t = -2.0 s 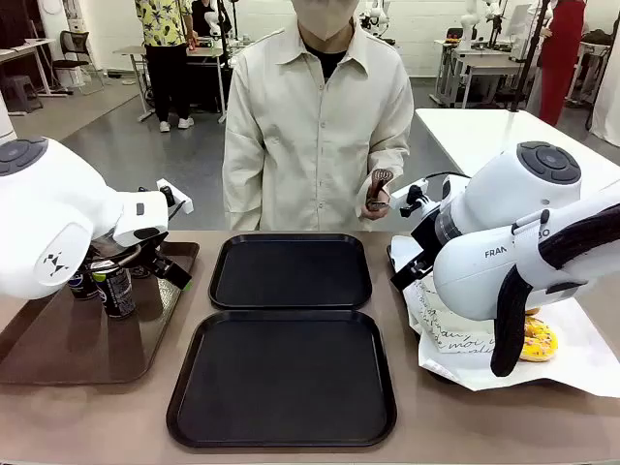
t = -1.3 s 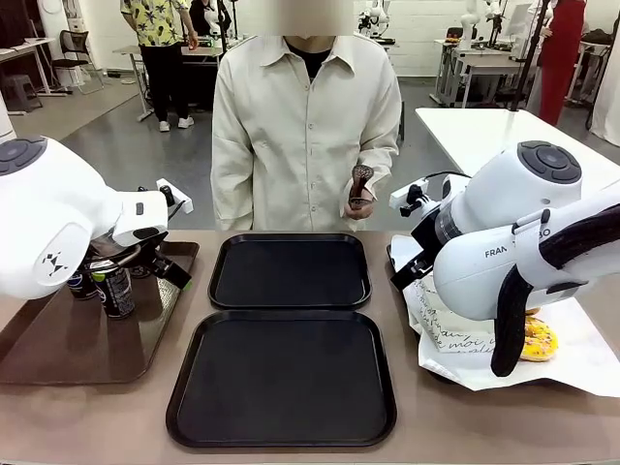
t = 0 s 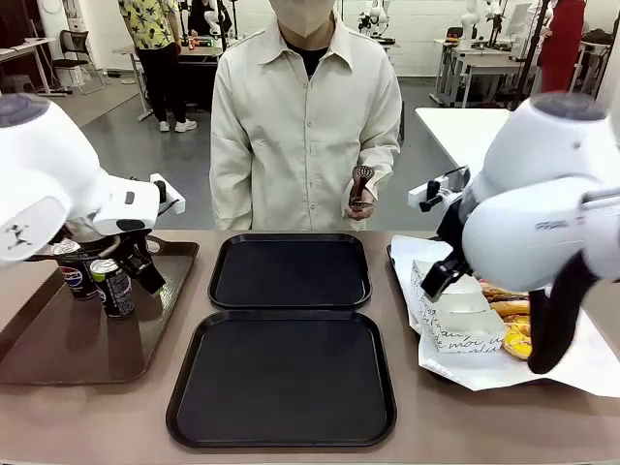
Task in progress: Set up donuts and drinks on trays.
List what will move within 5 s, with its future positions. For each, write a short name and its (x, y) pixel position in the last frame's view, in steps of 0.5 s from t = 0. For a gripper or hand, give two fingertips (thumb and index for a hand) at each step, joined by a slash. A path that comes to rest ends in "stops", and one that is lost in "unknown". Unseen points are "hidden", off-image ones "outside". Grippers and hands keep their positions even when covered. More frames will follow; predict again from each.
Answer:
dark berry-topped donut: hidden (496, 268) (496, 268) (496, 268) (496, 268) (496, 268) (496, 268) (496, 268) (496, 268) (490, 266) (494, 231)
metal tongs: (360, 187) (356, 184) (356, 185) (354, 187) (352, 190) (382, 188) (413, 186) (444, 184) (531, 226) (524, 236) (503, 218)
hand on the right: (365, 192)/(350, 210) (363, 192)/(348, 208) (363, 193)/(347, 210) (361, 194)/(345, 213) (359, 196)/(344, 215) (389, 192)/(382, 211) (419, 188)/(421, 207) (449, 184)/(459, 202) (517, 212)/(550, 225) (518, 222)/(544, 232) (507, 208)/(525, 220)
robot's left gripper: (159, 291)/(129, 263) (147, 291)/(117, 259) (146, 291)/(115, 261) (113, 226)/(93, 237) outside/(10, 241) outside outside stops
robot's right gripper: (462, 274)/(427, 297) (515, 268)/(476, 300) (516, 270)/(477, 300) (562, 259)/(534, 240) outside outside outside stops

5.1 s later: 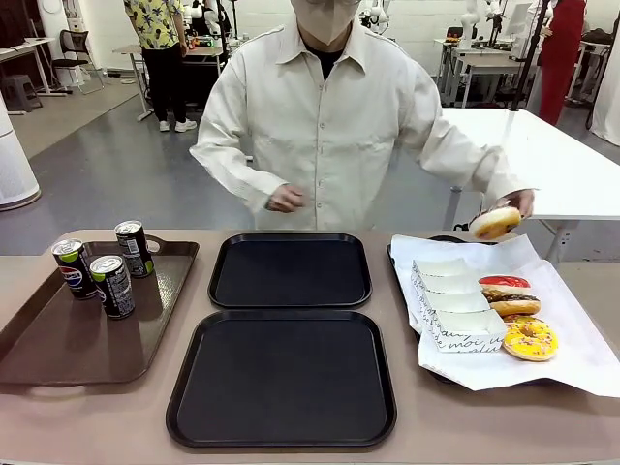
dark berry-topped donut: (495, 223) (479, 190) (439, 174) (312, 186) (295, 213) (314, 243) (334, 275) stops
white lettered paper box: (443, 274) (443, 274) (364, 240) (289, 225) (294, 231) (313, 254) (333, 284) stops
metal tongs: (498, 213) (469, 197) (439, 192) (353, 195) (348, 196) (368, 180) (384, 182) (371, 184) (361, 185) (382, 194) (492, 213)
hand on the left: (303, 194)/(303, 204) (424, 260)/(414, 266) (346, 217)/(348, 240) (272, 203)/(272, 221) (274, 208)/(277, 225) (293, 236)/(296, 251) (313, 268)/(317, 284) outside outside outside outside
hand on the right: (504, 204)/(520, 217) (458, 206)/(469, 215) (441, 199)/(437, 210) (364, 188)/(360, 204) (356, 191)/(353, 206) (380, 183)/(377, 203) (388, 183)/(384, 203) (375, 189)/(369, 208) (366, 191)/(362, 210) (382, 197)/(387, 214) (477, 206)/(502, 217)
robot's left gripper: outside outside outside (69, 248)/(13, 250) (86, 254)/(33, 251) (89, 247)/(36, 244) (113, 245)/(66, 238) (126, 261)/(80, 253) (126, 273)/(80, 269) (129, 276)/(84, 275) (123, 282)/(97, 283)

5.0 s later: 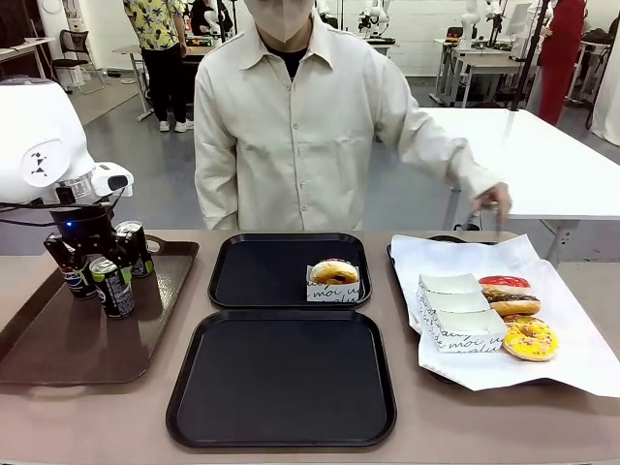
black Pepsi can: (113, 287) (113, 285) (111, 256) (110, 235) (135, 238) (186, 242) (214, 250) (232, 250) (228, 257) (163, 272) (88, 277)
red glazed donut: (505, 288) (505, 288) (505, 269) (496, 227) (474, 185) (445, 168) (356, 165) (298, 184) (295, 205) (316, 263) (335, 369)
white lettered paper box: (449, 292) (449, 292) (449, 292) (449, 292) (447, 283) (385, 238) (297, 210) (281, 214) (296, 220) (322, 280) (340, 386)
metal tongs: (492, 213) (532, 251) (519, 246) (495, 221) (464, 195) (442, 187) (380, 182) (342, 185) (348, 185) (371, 177) (385, 179)
hand on the left: outside outside outside (332, 216)/(326, 225) (420, 244)/(407, 257) (365, 222)/(362, 245) (279, 195)/(279, 214) (263, 193)/(264, 211) (275, 199)/(277, 217) (295, 256)/(296, 280) (308, 344)/(303, 376)
hand on the right: (477, 206)/(502, 217) (517, 239)/(546, 251) (509, 237)/(532, 249) (486, 219)/(503, 227) (456, 203)/(463, 209) (442, 193)/(439, 204) (390, 179)/(387, 194) (351, 177)/(350, 193) (357, 180)/(356, 197) (383, 177)/(382, 198) (392, 178)/(394, 198)
robot's left gripper: (123, 282)/(97, 283) (114, 284)/(108, 284) (128, 247)/(95, 245) (123, 231)/(89, 229) (147, 231)/(115, 229) (204, 237)/(175, 233) (234, 248)/(206, 245) (237, 250)/(210, 246) (266, 256)/(240, 253) (132, 277)/(107, 264) (100, 278)/(75, 262)

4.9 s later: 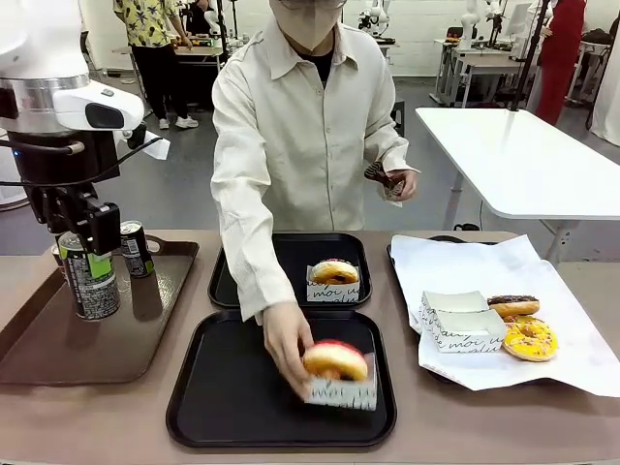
black Pepsi can: (89, 275) (98, 280) (157, 268) (215, 262) (232, 272) stops
red glazed donut: (335, 362) (336, 387) stops
chocolate glazed donut: (512, 306) (512, 306) (512, 306) (512, 306) (512, 306) (512, 306) (512, 306) (511, 307) (500, 290) (484, 232) (468, 195)
white lettered paper box: (340, 382) (339, 397) stops
metal tongs: (386, 179) (378, 180) (357, 178) (343, 176) (345, 179) (407, 194) (526, 231) (554, 264) (541, 248) (492, 220) (455, 202)
hand on the left: (311, 349)/(308, 384) (299, 329)/(289, 355) outside outside outside outside outside outside outside outside (302, 229)/(296, 238)
hand on the right: (392, 177)/(395, 198) (387, 180)/(386, 201) (369, 182)/(365, 201) (355, 181)/(351, 201) (360, 184)/(355, 204) (411, 190)/(418, 208) (520, 210)/(554, 224) (552, 249)/(573, 272) (531, 238)/(549, 255) (481, 218)/(495, 229) (443, 205)/(453, 213)
robot's left gripper: (100, 275)/(75, 259) (98, 282)/(73, 266) (136, 273)/(109, 262) (229, 258)/(204, 254) (245, 271)/(222, 265) (249, 272)/(222, 263) (245, 257)/(207, 243) (197, 253)/(152, 237) (193, 257)/(147, 242) stops

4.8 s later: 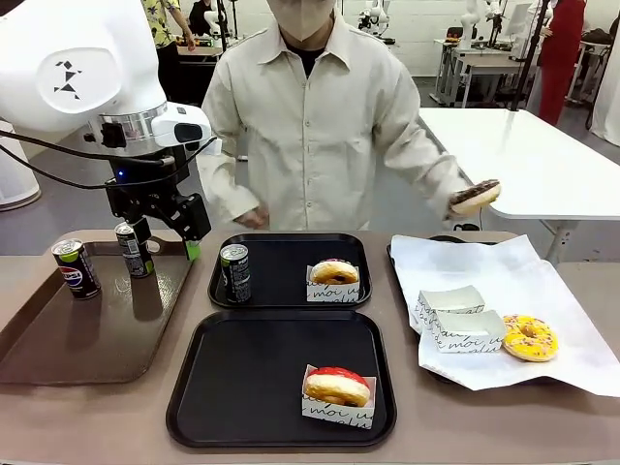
chocolate glazed donut: (475, 197) (457, 191) (442, 186) (425, 179) (377, 166) (308, 185) (298, 215) (319, 236) (328, 243) stops
white lettered paper box: (450, 307) (450, 307) (449, 302) (396, 257) (293, 206) (285, 218) (296, 229) (318, 245) (328, 252) stops
metal tongs: (463, 203) (444, 200) (427, 196) (415, 191) (385, 181) (346, 187) (345, 182) (377, 175) (388, 177) (380, 182) (371, 187)
hand on the left: (265, 213)/(263, 224) (356, 254)/(345, 260) (428, 281)/(413, 289) (378, 241)/(372, 262) (274, 195)/(272, 213) (264, 201)/(265, 219) (275, 212)/(277, 229) (298, 236)/(299, 250) (279, 231)/(278, 240) outside outside
hand on the right: (451, 205)/(463, 213) (431, 204)/(438, 213) (413, 203)/(417, 212) (406, 197)/(405, 209) (388, 185)/(380, 200) (352, 178)/(347, 194) (355, 176)/(352, 192) (387, 178)/(382, 195) (394, 184)/(386, 203) (385, 189)/(377, 207) (377, 192)/(370, 210)
robot's left gripper: (194, 257)/(148, 242) (192, 256)/(147, 241) (108, 210)/(60, 200) (72, 207)/(20, 201) (72, 209)/(20, 203) (80, 236)/(28, 237) (93, 242)/(43, 246) (92, 252)/(42, 258) (92, 252)/(43, 259) (97, 255)/(48, 263) (97, 258)/(48, 266)

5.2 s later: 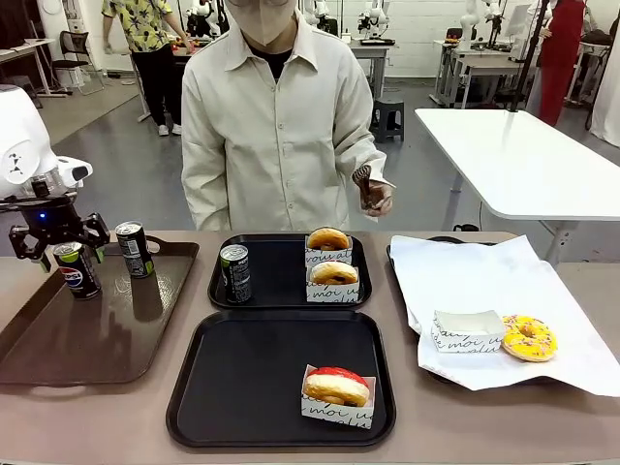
black Pepsi can: (76, 269) (77, 269) (66, 259) (36, 245) (45, 254) (111, 277) (177, 300) (213, 312) (220, 314) (231, 316) (236, 323)
yellow sprinkled donut: (529, 338) (529, 338) (530, 341) (531, 349) (521, 324) (499, 271) (477, 218) (432, 194) (318, 174) (305, 208) (328, 240)
white lettered paper box: (468, 331) (468, 331) (468, 332) (469, 337) (468, 335) (467, 335) (467, 335) (409, 277) (310, 219) (308, 226) (331, 259)
metal tongs: (368, 189) (448, 232) (513, 285) (520, 303) (506, 286) (484, 248) (462, 211) (429, 191) (356, 174) (356, 174) (376, 166)
hand on the left: outside outside outside outside (284, 199)/(285, 211) (360, 258)/(356, 274) (436, 317)/(428, 337) (399, 262)/(393, 277) (293, 213)/(292, 226) (286, 221)/(286, 236) (304, 243)/(304, 266)
hand on the right: (374, 194)/(367, 211) (432, 213)/(447, 225) (488, 264)/(510, 270) (494, 280)/(511, 287) (480, 266)/(497, 273) (461, 236)/(478, 239) (443, 207)/(459, 205) (421, 190)/(432, 190) (370, 173)/(372, 187) (368, 172)/(368, 188) (387, 171)/(386, 189)
robot's left gripper: (92, 265)/(61, 270) (93, 261)/(63, 266) (86, 254)/(55, 256) (54, 237)/(17, 234) (55, 245)/(18, 242) (136, 250)/(104, 248) (197, 290)/(167, 286) (238, 309)/(210, 302) (240, 311)/(212, 304) (250, 309)/(225, 302) (236, 328)/(212, 316)

